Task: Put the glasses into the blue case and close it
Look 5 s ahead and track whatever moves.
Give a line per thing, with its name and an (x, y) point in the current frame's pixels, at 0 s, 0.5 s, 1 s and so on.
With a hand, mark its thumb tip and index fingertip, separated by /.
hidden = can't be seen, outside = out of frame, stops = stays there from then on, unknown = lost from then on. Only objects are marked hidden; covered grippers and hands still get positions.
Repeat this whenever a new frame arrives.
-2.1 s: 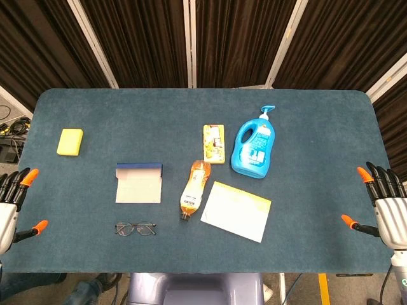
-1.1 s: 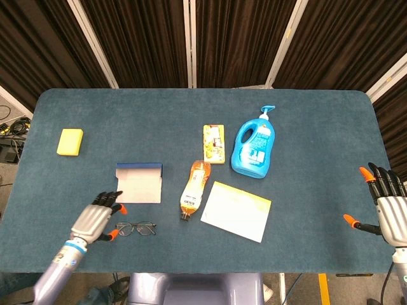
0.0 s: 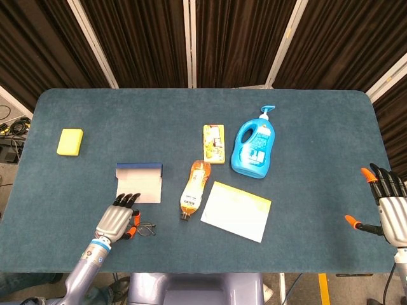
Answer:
dark-framed glasses: (135, 229) (134, 225) (136, 198) (140, 179) (139, 178) (140, 176) stops
left robot hand: (135, 228)/(137, 224) (134, 224)/(135, 221) (135, 200)/(136, 198) (139, 182)/(141, 179) (137, 181)/(139, 171) (138, 187)/(142, 150) (134, 196)/(145, 165) (125, 204)/(134, 184) (126, 200)/(134, 183) (127, 194)/(134, 174) (129, 201)/(137, 179)

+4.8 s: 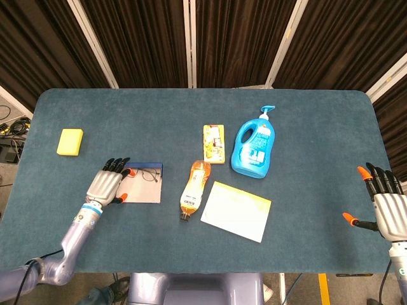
dark-framed glasses: (139, 173) (139, 173) (139, 173) (139, 173) (140, 170) (140, 165) (142, 159) (142, 156) (140, 167) (134, 177) (127, 182)
blue glasses case: (139, 183) (139, 183) (139, 183) (139, 182) (139, 178) (139, 172) (141, 165) (142, 160) (139, 168) (133, 176) (127, 183)
left robot hand: (126, 194)/(134, 174) (134, 210)/(142, 186) (136, 206)/(145, 184) (138, 204)/(146, 183) (137, 199)/(145, 181) (135, 191)/(144, 177) (134, 181)/(140, 170) (133, 175)/(139, 168) (133, 172)/(138, 168) (127, 176)/(130, 173) (121, 181)/(125, 179)

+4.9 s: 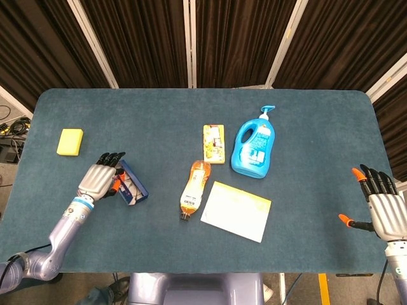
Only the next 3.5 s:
blue glasses case: (127, 182) (129, 186) (130, 186) (130, 186) (130, 187) (132, 184) (135, 182) (136, 182)
left robot hand: (119, 180)/(123, 179) (128, 182)/(132, 179) (125, 188)/(133, 157) (120, 194)/(133, 155) (121, 197)/(133, 171) (127, 194)/(135, 174) (128, 187)/(140, 151) (78, 192)/(72, 143)

